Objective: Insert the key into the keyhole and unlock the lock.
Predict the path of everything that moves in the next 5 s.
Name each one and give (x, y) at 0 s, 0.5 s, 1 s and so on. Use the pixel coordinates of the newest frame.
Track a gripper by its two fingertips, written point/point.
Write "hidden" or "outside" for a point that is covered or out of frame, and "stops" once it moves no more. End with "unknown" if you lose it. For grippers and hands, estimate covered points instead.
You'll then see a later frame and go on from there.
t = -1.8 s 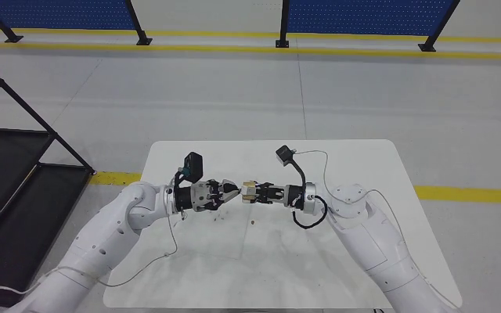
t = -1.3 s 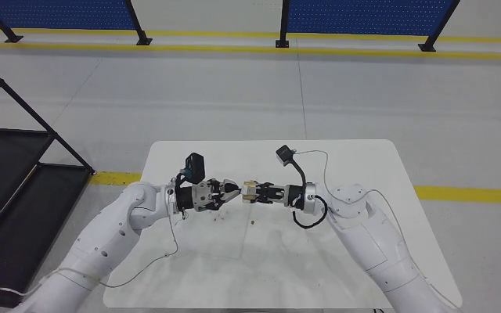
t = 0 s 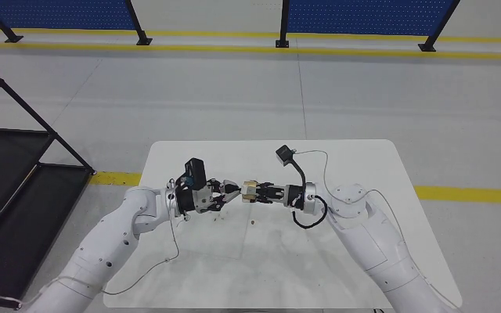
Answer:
brass padlock: (254, 192) (254, 192) (254, 192) (253, 192) (253, 192) (258, 196) (265, 205) (269, 212) (273, 213) (271, 213) (267, 214)
small key: (240, 190) (240, 189) (240, 189) (239, 187) (239, 187) (246, 192) (257, 200) (262, 206) hidden hidden (272, 203)
robot's left gripper: (241, 188)/(241, 188) (241, 188)/(241, 189) (242, 188)/(242, 188) (222, 171)/(233, 202) (188, 163)/(206, 205) stops
robot's right gripper: (240, 191)/(241, 191) (240, 191)/(241, 191) (240, 191)/(241, 191) (240, 191)/(241, 191) (240, 191)/(241, 191) (243, 193)/(243, 193) (262, 205)/(262, 205) (264, 213)/(264, 213) (269, 212)/(270, 212) (270, 208)/(273, 209) (256, 195)/(289, 204)

